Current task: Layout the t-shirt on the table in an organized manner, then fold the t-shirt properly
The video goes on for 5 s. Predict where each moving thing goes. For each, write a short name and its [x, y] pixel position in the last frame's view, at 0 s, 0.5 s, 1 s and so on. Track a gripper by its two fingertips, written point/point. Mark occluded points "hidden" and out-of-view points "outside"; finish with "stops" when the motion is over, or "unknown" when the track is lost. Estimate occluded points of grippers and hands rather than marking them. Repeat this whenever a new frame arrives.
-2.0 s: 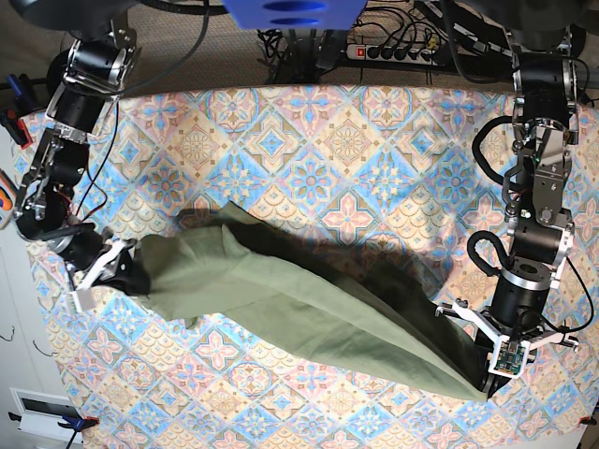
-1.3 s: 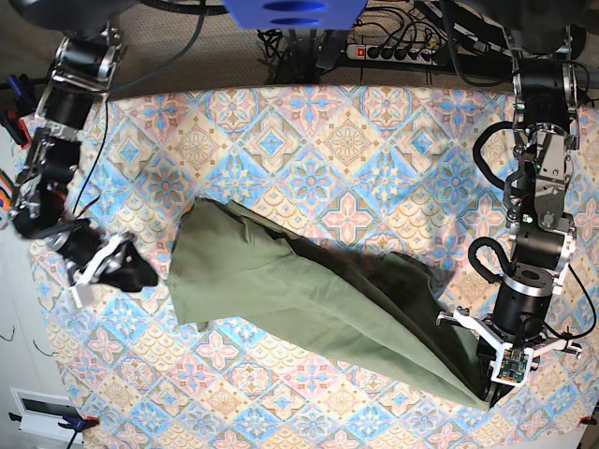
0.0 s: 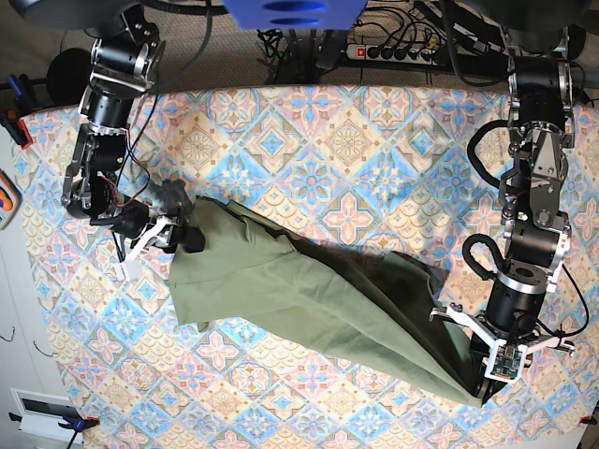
green t-shirt: [314, 297] [314, 296] [314, 304] [318, 301] [323, 298] [328, 295] stops
robot's left gripper: [484, 395]/[482, 395] [482, 387]/[480, 386] [500, 403]/[498, 403] outside [473, 408]/[471, 408] [519, 337]/[517, 337] [509, 311]/[507, 310] [505, 303]/[503, 303] stops
robot's right gripper: [204, 236]/[187, 237] [191, 250]/[190, 250] [138, 312]/[138, 312] [104, 354]/[104, 354] [208, 257]/[201, 264] [236, 216]/[220, 242] [258, 204]/[243, 228] [273, 204]/[258, 227] [263, 244]/[258, 252] [260, 231]/[258, 234] [269, 214]/[256, 234]

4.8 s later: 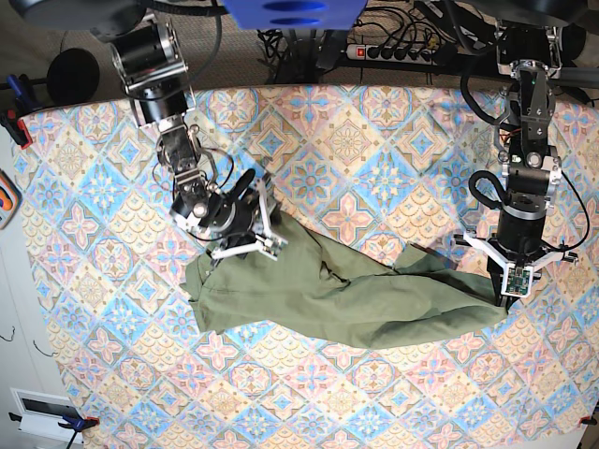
green t-shirt: [328, 291] [328, 291] [328, 289] [332, 290] [336, 287] [336, 282] [328, 274] [316, 285] [284, 324] [248, 363] [314, 318]
robot's left gripper: [505, 303]/[503, 303] [504, 303]/[502, 303] [504, 303]/[502, 303] [507, 311]/[505, 311] [513, 329]/[511, 328] [517, 331]/[515, 331] [516, 331]/[514, 331] [518, 370]/[516, 370] [478, 436]/[475, 435] outside outside
robot's right gripper: [268, 217]/[257, 233] [270, 212]/[257, 232] [266, 218]/[265, 220] [240, 251]/[239, 253] [206, 273]/[204, 275] [160, 280]/[158, 281] [151, 272]/[150, 273] [113, 318]/[112, 318] [57, 375]/[56, 376] outside [15, 447]/[14, 447]

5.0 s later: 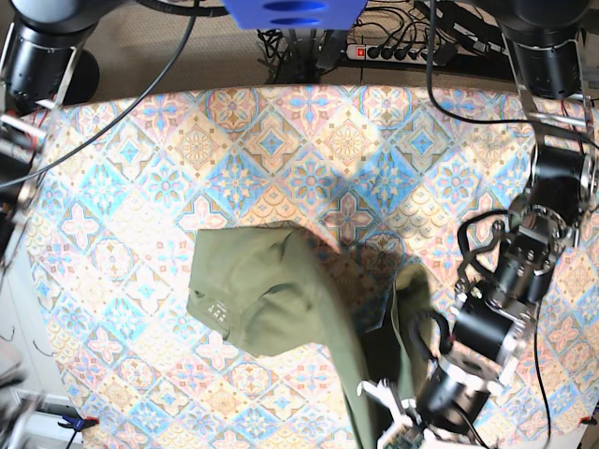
green t-shirt: [314, 318] [300, 320] [270, 323] [298, 331] [349, 300] [368, 290] [370, 290] [370, 290] [370, 290] [369, 291] [330, 302]
robot's left gripper: outside outside outside outside [534, 308]/[532, 307] [523, 231]/[521, 230] [521, 217]/[519, 216] [517, 215]/[516, 214] [518, 215]/[516, 214] [515, 219]/[513, 218] [531, 277]/[529, 276]
robot's right gripper: [15, 447]/[14, 447] [73, 354]/[72, 354] [40, 329]/[39, 329] [55, 297]/[54, 297] [124, 270]/[123, 271] [219, 238]/[204, 254] [248, 247]/[226, 264] [249, 258]/[228, 265] [271, 264]/[252, 269] [267, 271]/[267, 271] [178, 341]/[178, 341]

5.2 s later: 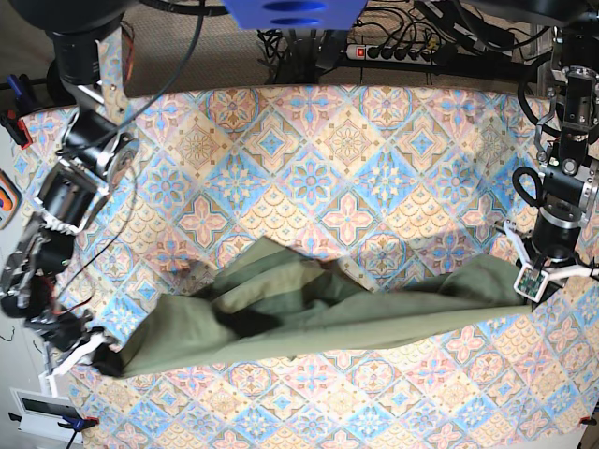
green t-shirt: [304, 309] [309, 296] [328, 282] [329, 280] [329, 280] [329, 280] [329, 280] [328, 280] [316, 288] [280, 329] [235, 337]
robot's left gripper: [536, 303]/[535, 302] [515, 277]/[514, 276] [492, 208]/[491, 207] [482, 194]/[480, 193] [479, 194]/[477, 193] [479, 193]/[478, 192] [480, 193]/[478, 192] [480, 194]/[478, 193] [505, 257]/[503, 256] [506, 349]/[504, 348] [455, 388]/[452, 387]
robot's right gripper: [122, 361]/[121, 361] [13, 333]/[13, 333] [98, 223]/[98, 224] [200, 236]/[183, 252] [225, 237]/[212, 255] [270, 223]/[258, 242] [270, 246]/[259, 265] [275, 245]/[270, 253] [150, 316]/[149, 317] [36, 379]/[35, 380] outside

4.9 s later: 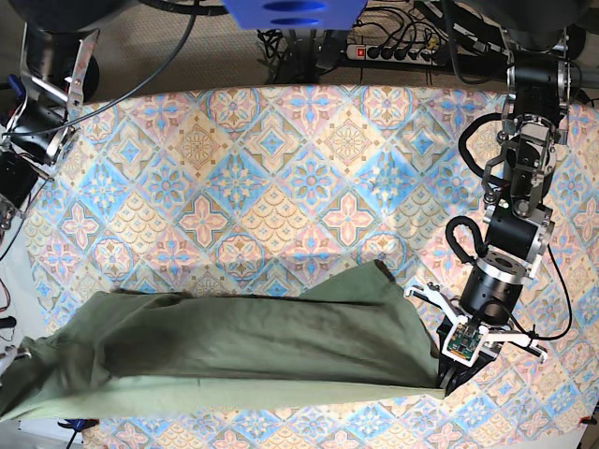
green t-shirt: [239, 348] [220, 293] [220, 265] [236, 239] [244, 225] [239, 221] [234, 219] [232, 218] [238, 216] stops
robot's left gripper: [452, 389]/[450, 388] [422, 298]/[421, 297] [410, 213]/[408, 211] [423, 145]/[422, 144] [446, 132]/[445, 130] [451, 136]/[446, 128] [474, 154]/[461, 138] [418, 152]/[405, 135] [422, 149]/[411, 132] [455, 156]/[446, 138] [523, 176]/[511, 160]
robot's right gripper: outside outside [17, 235]/[16, 236] [38, 177]/[37, 178] [47, 152]/[47, 153] [38, 149]/[29, 169] [20, 152]/[8, 173] [31, 163]/[16, 195] outside [49, 200]/[26, 226] [98, 188]/[78, 217]

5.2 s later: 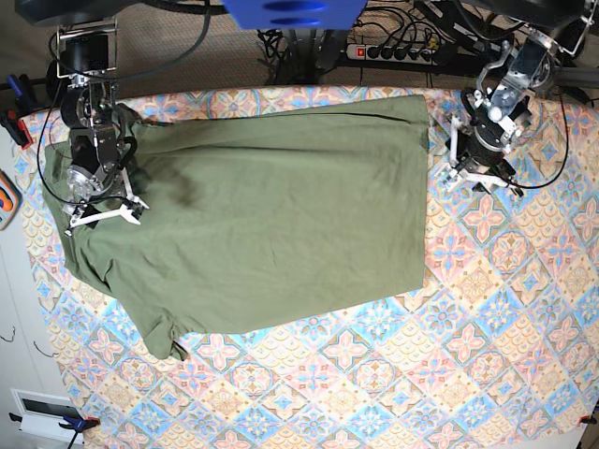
green t-shirt: [239, 215] [239, 215] [240, 216] [245, 217] [253, 217] stops
robot's left gripper: [485, 189]/[470, 173] [412, 190]/[397, 175] [420, 175]/[418, 172] [451, 182]/[448, 179] [469, 169]/[466, 167] [468, 257]/[465, 256] [474, 291]/[458, 298] [439, 281]/[428, 293] [385, 279]/[380, 283] [372, 240]/[371, 240] [446, 288]/[431, 301]
robot's right gripper: [93, 191]/[82, 208] [86, 164]/[81, 171] [73, 135]/[69, 142] [75, 133]/[71, 140] [52, 177]/[47, 184] [96, 211]/[91, 218] [110, 214]/[105, 221] stops

